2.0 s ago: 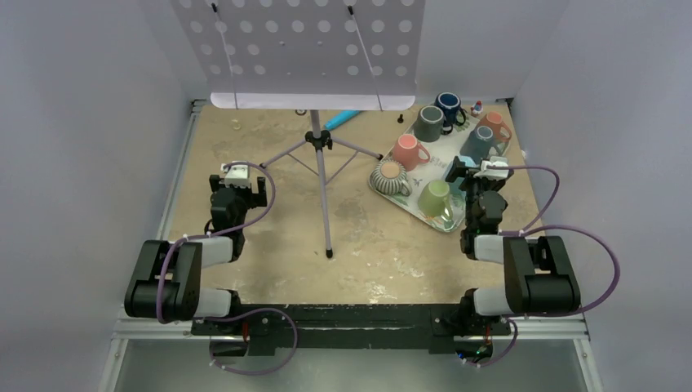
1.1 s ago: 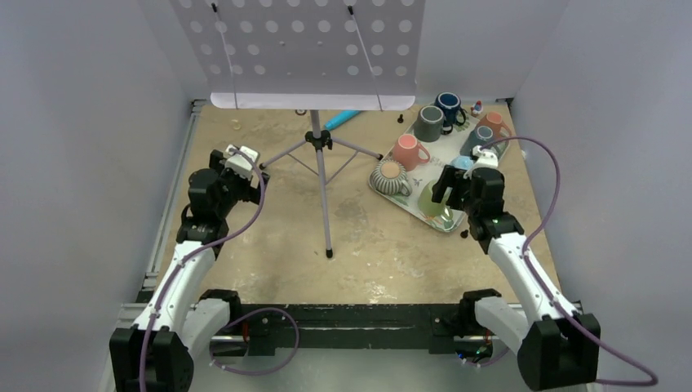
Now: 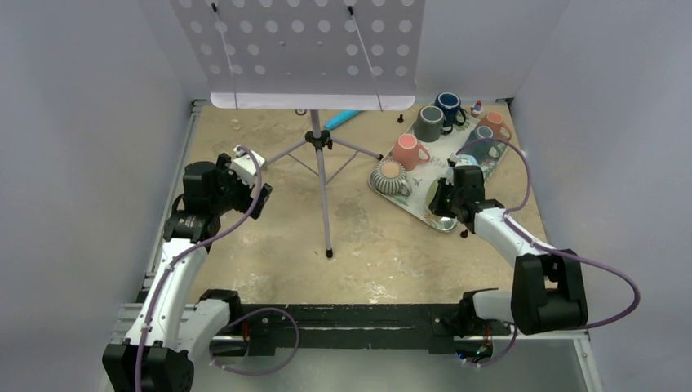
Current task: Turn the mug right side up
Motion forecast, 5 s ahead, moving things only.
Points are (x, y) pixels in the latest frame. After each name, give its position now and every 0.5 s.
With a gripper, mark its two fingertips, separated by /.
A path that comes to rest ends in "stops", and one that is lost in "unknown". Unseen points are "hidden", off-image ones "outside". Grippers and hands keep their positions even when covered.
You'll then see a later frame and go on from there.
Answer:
light green mug: (437, 197) (425, 167) (329, 200) (312, 189) (311, 184) (303, 180) (242, 215) (225, 221) stops
robot's left gripper: (240, 176)/(268, 196) (258, 189)/(277, 216) (291, 193)/(296, 212) (293, 193)/(295, 208) (295, 188)/(295, 207) (299, 192)/(299, 194) (244, 225)/(246, 227) (232, 234)/(234, 236) (232, 225)/(242, 238) (233, 214)/(248, 233) (234, 213)/(250, 232)
robot's right gripper: (431, 206)/(434, 207) (414, 188)/(417, 187) (330, 227)/(330, 224) (325, 215)/(325, 212) (317, 211)/(317, 207) (302, 217)/(304, 204) (335, 207)/(359, 188) (393, 191)/(421, 190) (390, 187)/(415, 185) (400, 183)/(420, 161) (401, 200)/(413, 182)

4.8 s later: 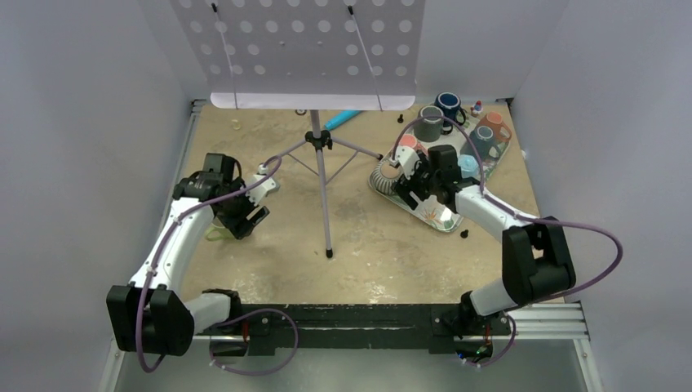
round striped mug: (389, 179) (389, 179) (375, 186) (338, 206) (297, 211) (276, 200) (273, 218) (277, 232) stops
robot's left gripper: (234, 214)/(249, 233) (235, 214)/(251, 233) (247, 216)/(261, 240) (276, 221)/(282, 257) (285, 212)/(284, 244) (287, 215)/(288, 217) (277, 245)/(278, 246) (278, 250)/(278, 252) (277, 239)/(280, 253) (275, 234)/(279, 251) (277, 233)/(281, 249)
robot's right gripper: (402, 196)/(416, 175) (403, 190)/(406, 186) (403, 188)/(406, 184) (344, 233)/(345, 227) (299, 230)/(299, 224) (288, 239)/(294, 202) (353, 193)/(382, 175) (421, 171)/(454, 168) (414, 163)/(440, 147) (418, 161)/(432, 141) (419, 161)/(421, 158)

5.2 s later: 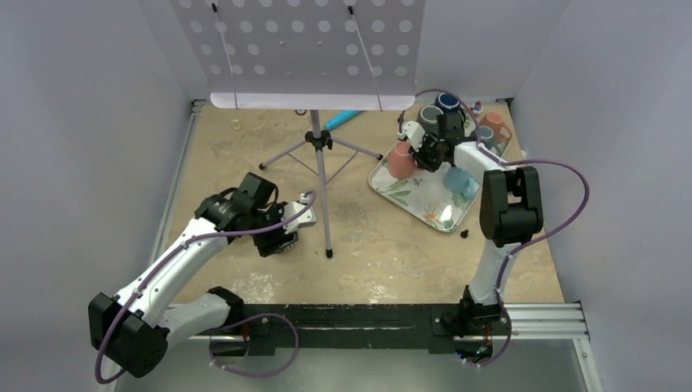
large salmon pink mug: (402, 160) (397, 152) (354, 193) (322, 194) (292, 191) (211, 195) (193, 189) stops
light blue faceted mug: (462, 175) hidden (462, 175) (462, 175) (462, 175) (462, 175) (462, 175) (462, 175) (462, 175) (461, 170) (454, 160)
robot's left gripper: (278, 234)/(282, 251) (293, 218)/(297, 251) (303, 210)/(307, 244) (318, 202)/(318, 220) (290, 210)/(291, 213) (206, 207)/(208, 209) (196, 193)/(198, 194) (199, 190)/(221, 203) (226, 177)/(249, 200) (230, 185)/(253, 209) (231, 192)/(254, 217)
robot's right gripper: (421, 164)/(422, 162) (420, 160)/(422, 158) (364, 199)/(366, 196) (326, 197)/(328, 194) (331, 214)/(350, 180) (360, 204)/(387, 181) (375, 192)/(404, 177) (432, 169)/(464, 166) (456, 174)/(487, 175) (454, 184)/(480, 184) (460, 178)/(463, 178)

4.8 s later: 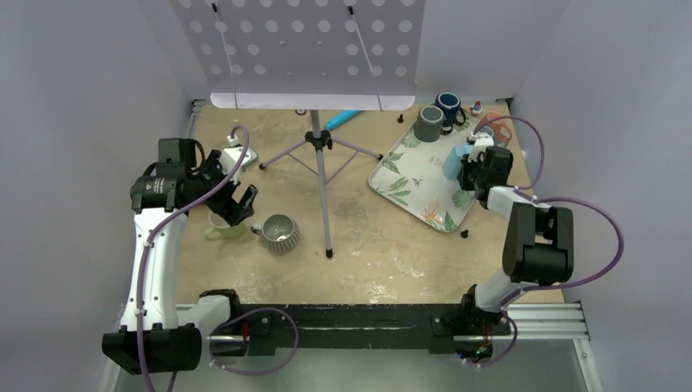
light blue faceted mug: (457, 162) (447, 156) (402, 181) (332, 188) (290, 182) (259, 180) (188, 229) (178, 237) stops
robot's left gripper: (230, 187)/(253, 211) (245, 202)/(264, 228) (277, 209)/(280, 238) (277, 201)/(275, 230) (277, 199)/(275, 219) (277, 192)/(278, 194) (191, 243)/(194, 245) (185, 246)/(188, 248) (177, 227)/(194, 237) (202, 202)/(222, 217) (207, 206)/(227, 220)
robot's right gripper: (461, 177)/(463, 176) (452, 174)/(455, 173) (409, 196)/(411, 192) (354, 209)/(354, 204) (290, 206)/(290, 201) (282, 229)/(290, 195) (309, 224)/(325, 189) (324, 221)/(345, 191) (420, 168)/(454, 164) (437, 116)/(463, 106) (430, 118)/(449, 104)

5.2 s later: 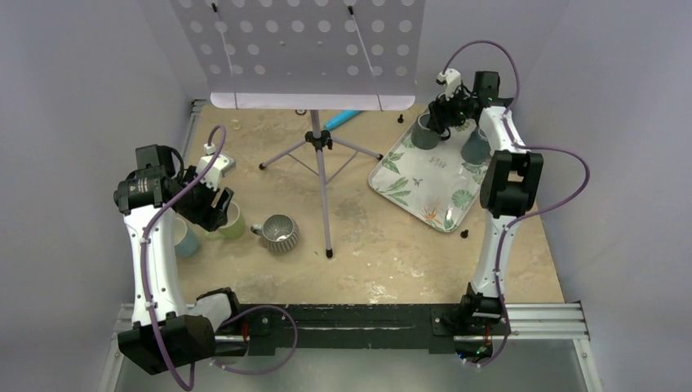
dark gray-green mug: (426, 131) (419, 154) (418, 155) (418, 155) (418, 150) (416, 142) (389, 160) (352, 184) (303, 180) (268, 181) (279, 219)
robot's left gripper: (206, 206)/(227, 220) (206, 206)/(226, 221) (204, 207)/(225, 225) (201, 209)/(222, 227) (201, 212)/(221, 229) (229, 221)/(246, 239) (263, 204)/(273, 227) (268, 198)/(272, 219) (267, 199)/(271, 223) (268, 198)/(268, 199) (280, 232)/(281, 234)
robot's right gripper: (427, 127)/(445, 112) (423, 149)/(437, 133) (434, 170)/(442, 147) (435, 168)/(440, 147) (431, 159)/(431, 156) (431, 153)/(433, 151) (398, 181)/(400, 178) (359, 201)/(360, 197) (297, 202)/(298, 198) (271, 205)/(272, 200) (337, 191)/(362, 165)

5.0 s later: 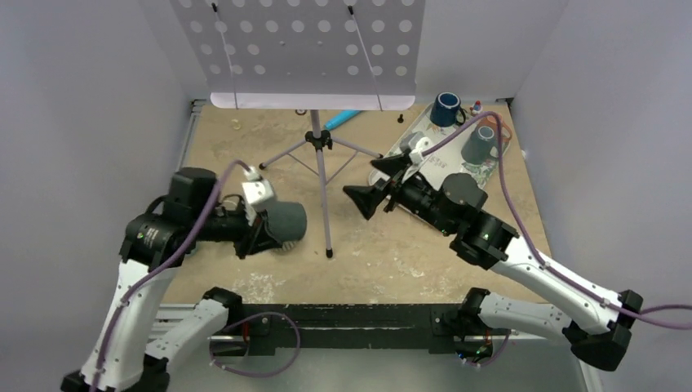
dark gray-green mug: (280, 223) (289, 267) (292, 258) stops
slate blue tapered mug: (479, 145) (479, 145) (479, 145) (479, 145) (479, 145) (479, 145) (476, 150) (468, 153) (461, 154) (460, 158) (464, 162)
robot's left gripper: (282, 238)/(283, 241) (281, 278)/(280, 281) (286, 265)/(284, 277) (290, 243)/(288, 269) (288, 240)/(288, 266) stops
robot's right gripper: (343, 187)/(369, 162) (406, 172)/(439, 165) (476, 146)/(505, 158) (499, 125)/(515, 146) (499, 125)/(502, 146) (495, 129)/(497, 150) (493, 130)/(496, 147) (471, 131)/(481, 146) (465, 132)/(487, 145) (465, 142)/(475, 146) (458, 151)/(460, 152)

